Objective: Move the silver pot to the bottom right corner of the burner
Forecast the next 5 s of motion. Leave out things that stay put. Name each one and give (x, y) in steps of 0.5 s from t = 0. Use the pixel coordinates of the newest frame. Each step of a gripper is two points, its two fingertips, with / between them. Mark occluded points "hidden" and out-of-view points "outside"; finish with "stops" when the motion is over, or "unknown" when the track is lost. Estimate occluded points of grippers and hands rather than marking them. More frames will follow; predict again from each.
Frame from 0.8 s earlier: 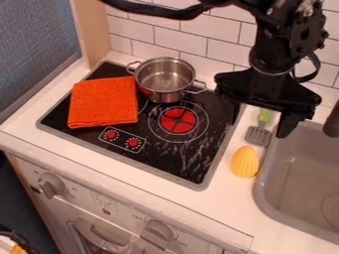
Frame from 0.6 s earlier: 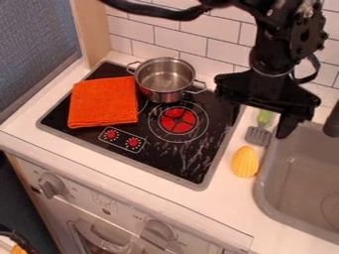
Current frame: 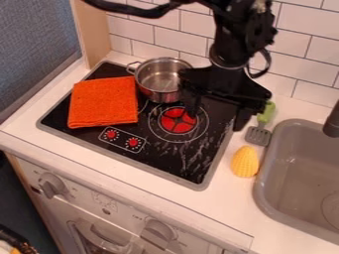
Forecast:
silver pot: (165, 80) (165, 80) (165, 80) (165, 80) (165, 80) (164, 80) (162, 80) (162, 80) (170, 59) (188, 72) (193, 115)
black robot gripper: (191, 117)/(237, 130) (183, 95)/(225, 106) (181, 92)/(217, 100) (179, 89)/(210, 95) (177, 86)/(202, 90) (180, 85)/(198, 88) (182, 85)/(195, 87) (186, 82)/(194, 85) (197, 63)/(204, 66) (219, 78)/(229, 82) (224, 124)/(235, 129)

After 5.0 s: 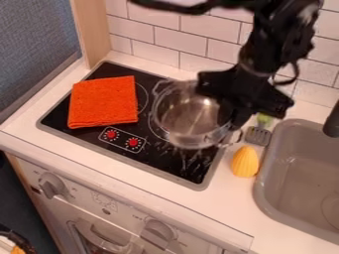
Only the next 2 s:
silver pot: (193, 115) (182, 140) (181, 145) stops
black robot gripper: (224, 124)/(235, 129) (210, 149)/(220, 154) (202, 155)/(221, 161) (196, 152)/(227, 162) (194, 137)/(235, 151)

